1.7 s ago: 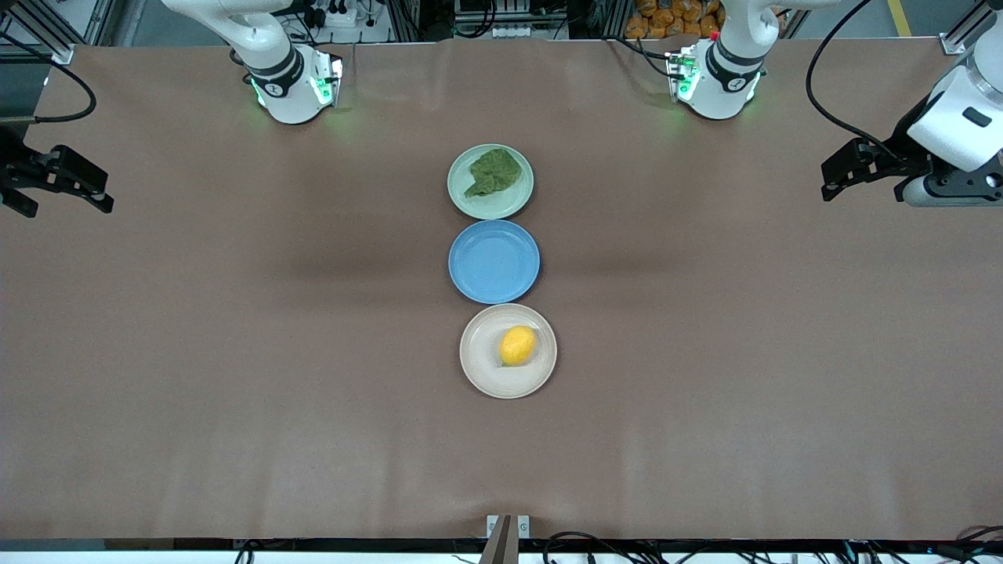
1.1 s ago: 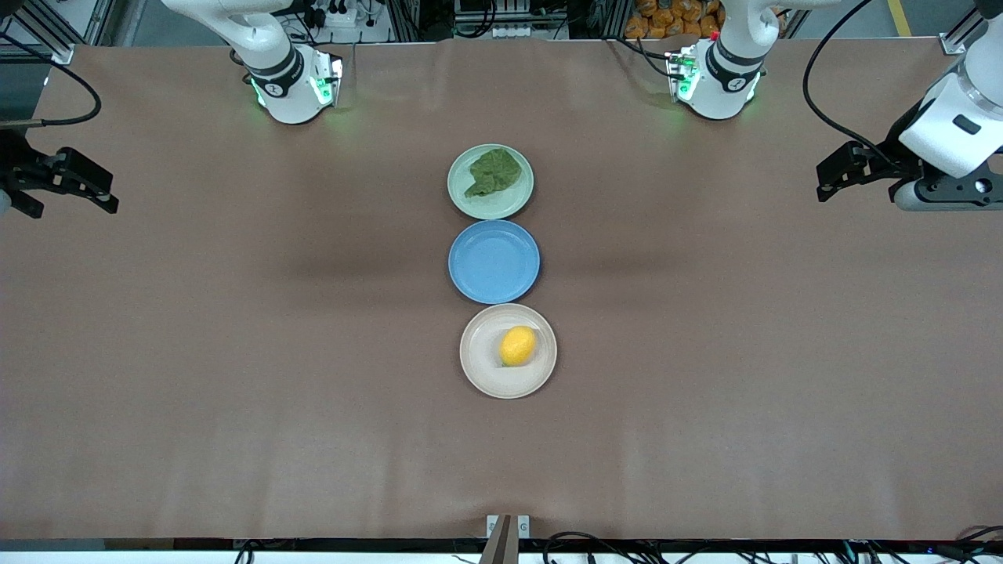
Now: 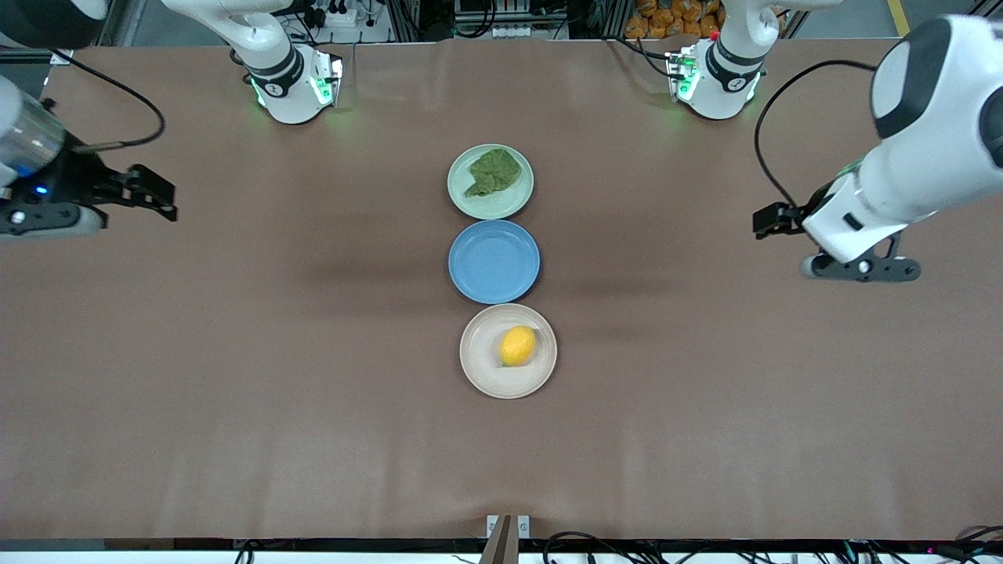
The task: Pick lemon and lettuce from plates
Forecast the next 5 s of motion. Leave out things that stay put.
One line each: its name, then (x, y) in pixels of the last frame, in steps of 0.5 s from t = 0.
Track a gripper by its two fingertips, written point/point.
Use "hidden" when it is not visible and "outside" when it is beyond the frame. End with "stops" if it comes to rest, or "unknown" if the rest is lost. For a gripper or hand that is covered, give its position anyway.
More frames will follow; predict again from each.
green lettuce leaf: (492, 172) (492, 172) (492, 172) (492, 172) (492, 172) (492, 172) (493, 175) (491, 186) (481, 203) (451, 233) (396, 265)
robot's left gripper: (758, 236)/(816, 238) (669, 274)/(722, 277) (620, 259)/(669, 260) (589, 255)/(637, 254) (563, 306)/(609, 301) (539, 321)/(584, 326) (513, 336)/(556, 341) (495, 336)/(538, 339) (495, 342)/(536, 344) (494, 342)/(535, 343) (495, 349)/(524, 346)
robot's right gripper: (112, 222)/(176, 216) (232, 220)/(287, 218) (335, 214)/(383, 216) (423, 194)/(465, 197) (460, 176)/(500, 177) (469, 176)/(506, 177) (474, 185)/(503, 186) (491, 192)/(493, 192) (483, 212)/(485, 212) (450, 245)/(451, 245) (387, 279)/(388, 280)

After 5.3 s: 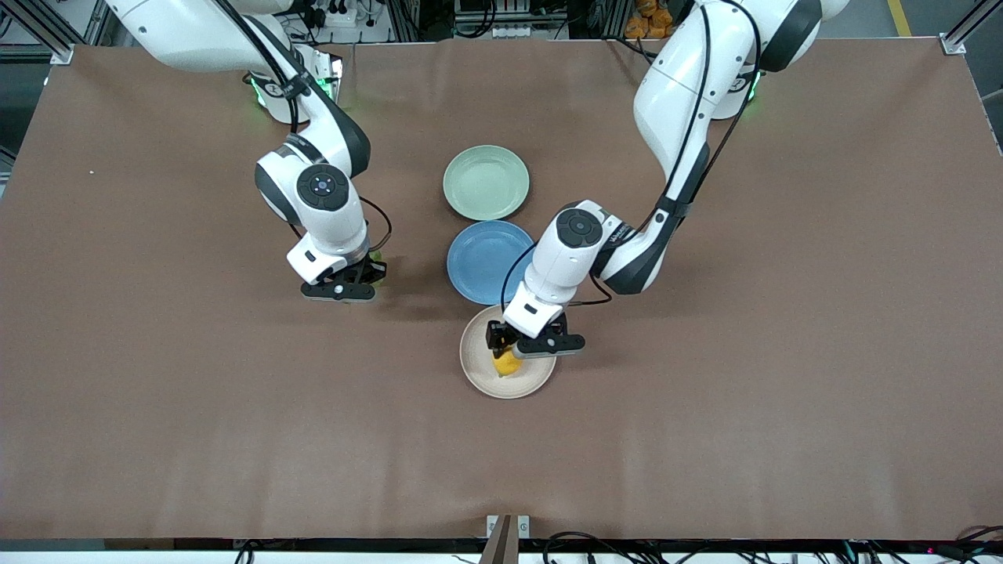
green lettuce leaf: (362, 274) (328, 270) (273, 275) (246, 286) (245, 297) (246, 305) stops
yellow lemon: (508, 357) (565, 336) (641, 319) (707, 310) (722, 312) (726, 320) (741, 329) stops
robot's left gripper: (495, 355)/(524, 352) (536, 339)/(567, 335) (634, 317)/(667, 315) (709, 303)/(742, 305) (710, 312)/(742, 317) (702, 311)/(745, 320) (723, 324)/(769, 333) (744, 318)/(795, 323) (781, 274)/(840, 277) (797, 240)/(862, 245) (804, 200)/(871, 205)
robot's right gripper: (356, 287)/(358, 287) (336, 278)/(338, 278) (264, 293)/(265, 293) (234, 302)/(235, 302) (239, 308)/(242, 307) (215, 315)/(245, 311) (161, 303)/(210, 296) (113, 276)/(170, 268) (73, 248)/(136, 239) (26, 230)/(94, 223) (8, 210)/(80, 203)

